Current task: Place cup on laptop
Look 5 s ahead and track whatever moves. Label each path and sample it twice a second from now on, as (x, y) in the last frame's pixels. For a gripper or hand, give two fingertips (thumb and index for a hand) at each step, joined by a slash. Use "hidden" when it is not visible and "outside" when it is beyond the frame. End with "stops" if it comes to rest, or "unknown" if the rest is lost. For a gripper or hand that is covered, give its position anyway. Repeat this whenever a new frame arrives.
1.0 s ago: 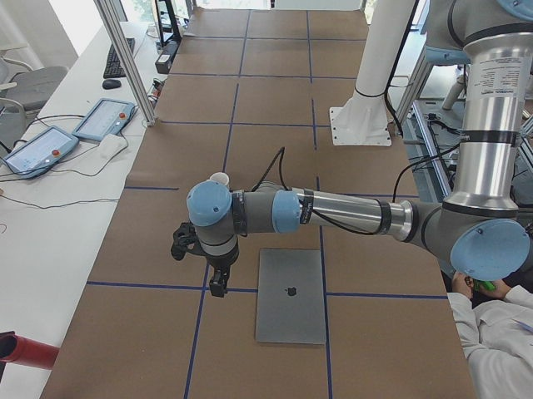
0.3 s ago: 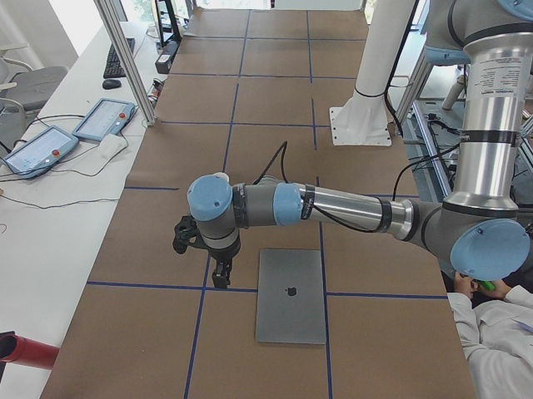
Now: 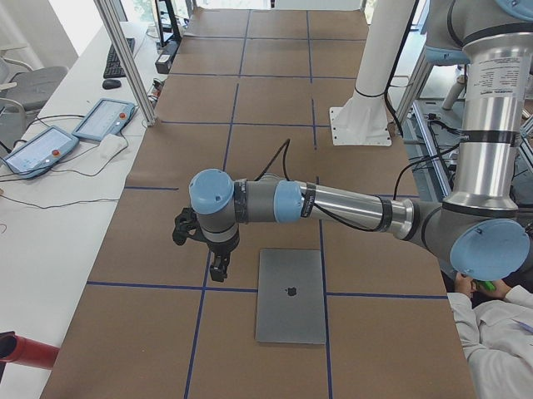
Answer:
white cup: hidden (220, 185) (220, 185) (220, 185) (219, 184) (216, 182) (221, 189) (251, 225) (279, 259) (283, 268) (288, 278)
robot gripper: (217, 281)/(221, 270) (212, 218)/(215, 211) (208, 195)/(210, 188) (205, 194)/(207, 188) (201, 193)/(204, 187) (199, 188)/(201, 184) (204, 193)/(205, 190) (232, 230)/(233, 228) (258, 267)/(259, 263) (263, 276)/(264, 273) (268, 286)/(269, 282)
hand on the right: (487, 276)/(476, 284) (484, 268)/(476, 282) (482, 265)/(477, 281) (481, 265)/(477, 282) (480, 265)/(477, 282) (480, 265)/(478, 283) (480, 266)/(478, 284) (483, 269)/(478, 284) (485, 272)/(477, 284) (483, 270)/(477, 284) (481, 268)/(477, 283)

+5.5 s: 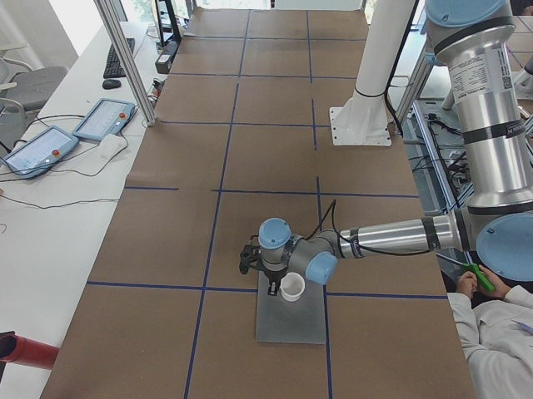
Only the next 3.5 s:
robot gripper: (272, 295)/(273, 291) (264, 293)/(266, 286) (256, 292)/(259, 282) (254, 293)/(257, 281) (257, 296)/(260, 283) (254, 298)/(257, 286) (251, 301)/(253, 288) (247, 303)/(249, 291)
hand on the left: (476, 280)/(471, 272) (477, 280)/(474, 272) (478, 281)/(478, 272) (478, 281)/(479, 273) (477, 281)/(479, 273) (476, 278)/(475, 269) (474, 275)/(470, 265) (472, 271)/(465, 260)

